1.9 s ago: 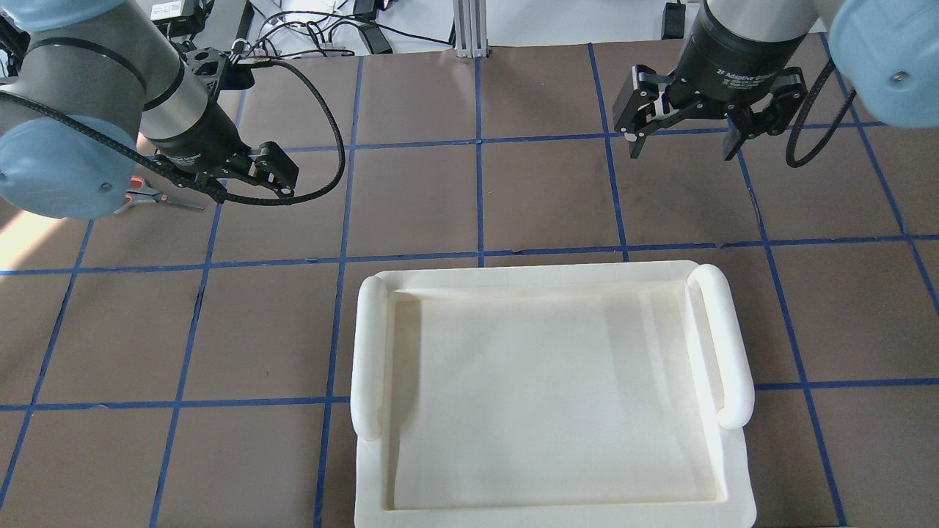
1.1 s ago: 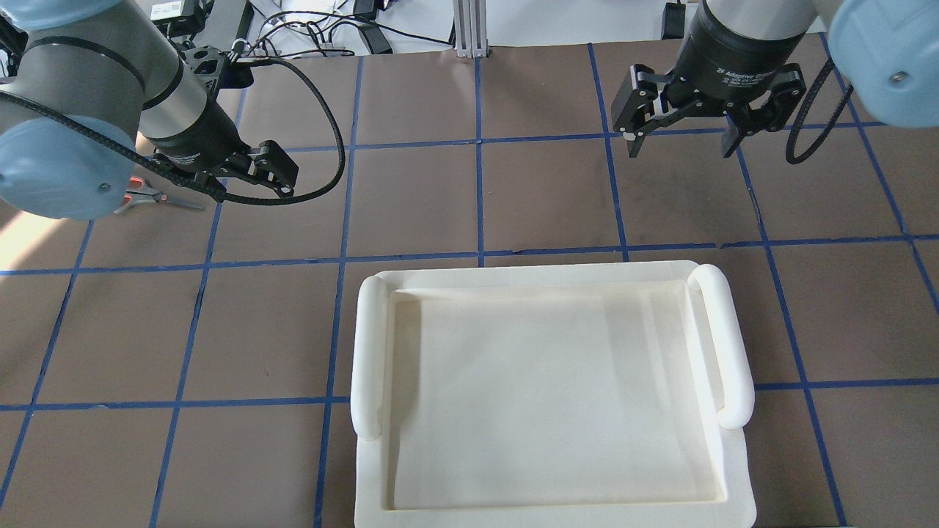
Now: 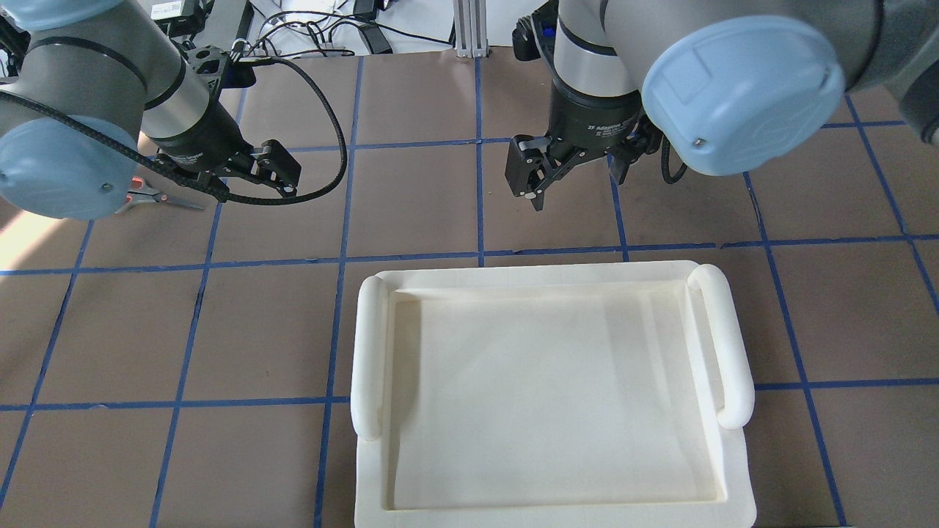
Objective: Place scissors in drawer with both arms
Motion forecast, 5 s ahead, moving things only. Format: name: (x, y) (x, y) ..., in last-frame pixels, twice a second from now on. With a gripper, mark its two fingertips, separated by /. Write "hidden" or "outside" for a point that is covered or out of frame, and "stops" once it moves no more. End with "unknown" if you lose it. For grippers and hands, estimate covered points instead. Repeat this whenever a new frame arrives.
wooden drawer with white handle: hidden hidden hidden hidden hidden hidden hidden hidden hidden (516, 296) (515, 267)
robot's left gripper: (230, 197)/(292, 198) (229, 196)/(291, 197) (209, 181)/(268, 190) (191, 178)/(244, 196) (188, 175)/(234, 200) (185, 174)/(225, 204) (176, 174)/(205, 212) (169, 175)/(191, 217) (137, 185)/(140, 233) (102, 185)/(92, 234) (98, 177)/(80, 223)
robot's right gripper: (538, 203)/(612, 180) (516, 227)/(578, 191) (526, 230)/(566, 184) (530, 228)/(542, 179) (531, 249)/(528, 203) (531, 272)/(526, 229) (531, 281)/(526, 238) (534, 292)/(528, 250) (530, 287)/(524, 246) (522, 255)/(518, 228) (517, 221)/(514, 196)

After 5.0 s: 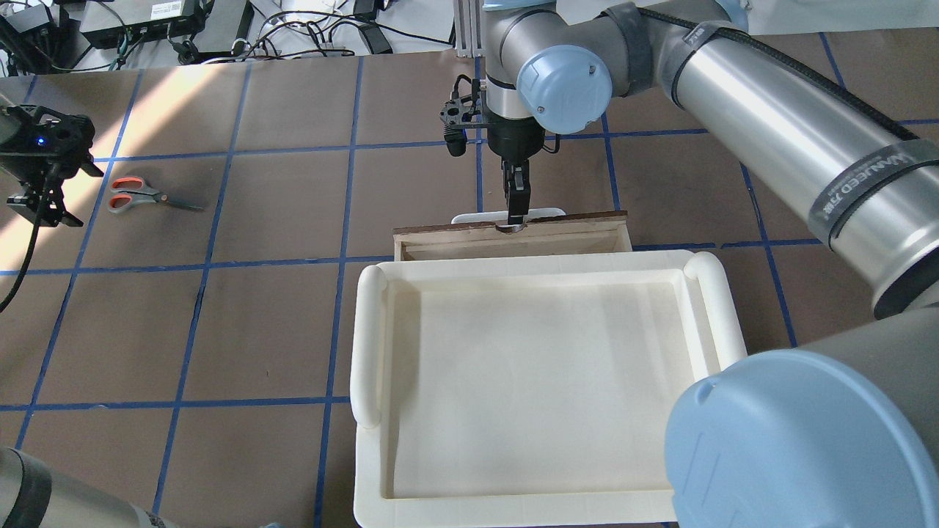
orange-handled scissors: (153, 197) (153, 197) (153, 197) (153, 197) (153, 197) (153, 197) (153, 197) (154, 191) (165, 173) (200, 146) (284, 140)
wooden drawer with white handle: (515, 268) (518, 248) (516, 239) stops
robot's left gripper: (98, 178)/(80, 224) (103, 163)/(88, 206) (127, 169)/(113, 210) (148, 178)/(135, 217) (153, 179)/(141, 217) (160, 183)/(147, 220) (161, 187)/(150, 220) (158, 192)/(152, 207) (171, 171)/(165, 187) (206, 145)/(199, 163) (297, 133)/(292, 153)
robot's right gripper: (517, 222)/(514, 197) (521, 197)/(519, 173) (518, 187)/(516, 162) (518, 181)/(515, 147) (520, 144)/(528, 95) (544, 173)/(571, 115) (590, 210)/(649, 159) (687, 169)/(762, 130) (697, 160)/(788, 146) (643, 167)/(737, 169) (627, 148)/(718, 148)

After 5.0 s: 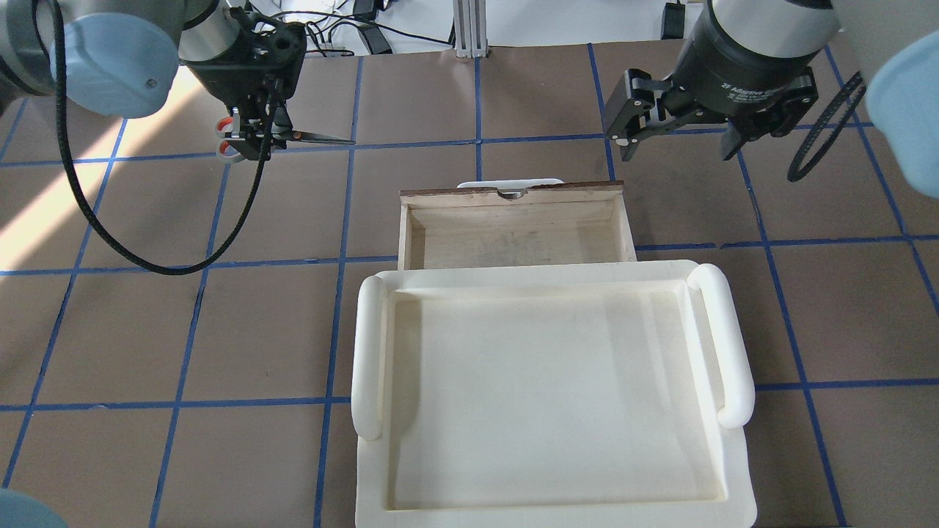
orange-handled scissors: (277, 138) (407, 176) (447, 210) (477, 242) (483, 250) (482, 254) stops
robot's left gripper: (291, 133)/(286, 153) (419, 168)/(416, 190) (463, 224)/(463, 245) (482, 239)/(481, 259) (488, 247)/(487, 267) (482, 224)/(484, 271) (432, 173)/(446, 228) (341, 117)/(383, 159) (243, 108)/(303, 125) (213, 136)/(281, 134) (175, 156)/(246, 151)
robot's right gripper: (628, 151)/(719, 150) (636, 128)/(725, 124) (630, 141)/(719, 135) (619, 144)/(706, 138) stops

